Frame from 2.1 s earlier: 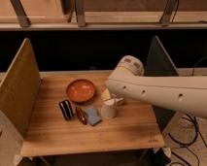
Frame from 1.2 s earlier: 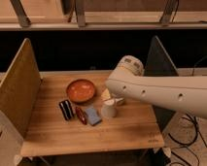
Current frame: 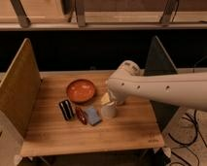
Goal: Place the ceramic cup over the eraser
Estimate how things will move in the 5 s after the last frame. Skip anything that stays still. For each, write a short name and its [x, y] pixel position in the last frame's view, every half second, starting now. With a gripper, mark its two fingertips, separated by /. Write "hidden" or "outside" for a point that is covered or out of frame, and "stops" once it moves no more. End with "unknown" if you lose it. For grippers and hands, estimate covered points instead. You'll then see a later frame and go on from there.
white ceramic cup: [109, 109] [109, 109] [109, 109] [109, 109] [110, 97] [111, 85] [102, 77] [102, 77] [79, 83] [71, 95] [71, 97]
robot's right gripper: [104, 104]/[125, 96] [102, 102]/[122, 96] [101, 106]/[120, 100] [103, 107]/[116, 103] [107, 100]/[109, 99] [113, 83]/[115, 82] [101, 70]/[103, 69] [102, 70]/[103, 69] [81, 75]/[83, 74] [72, 86]/[73, 85] [71, 89]/[72, 88]

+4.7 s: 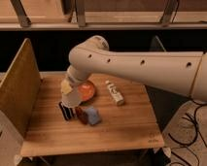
white ceramic cup: [71, 97] [71, 97] [61, 98] [64, 99] [64, 105] [65, 108] [66, 109] [66, 109] [66, 112] [67, 114] [67, 114]
robot's right gripper: [71, 89]/[72, 88] [70, 89]/[71, 88] [60, 91]/[60, 90] [62, 92]/[62, 91] [61, 97]/[62, 96] [63, 102]/[63, 100] [62, 101]/[63, 100] [63, 102]/[64, 101] [64, 105]/[64, 104] [65, 107]/[66, 106] [62, 112]/[68, 102]

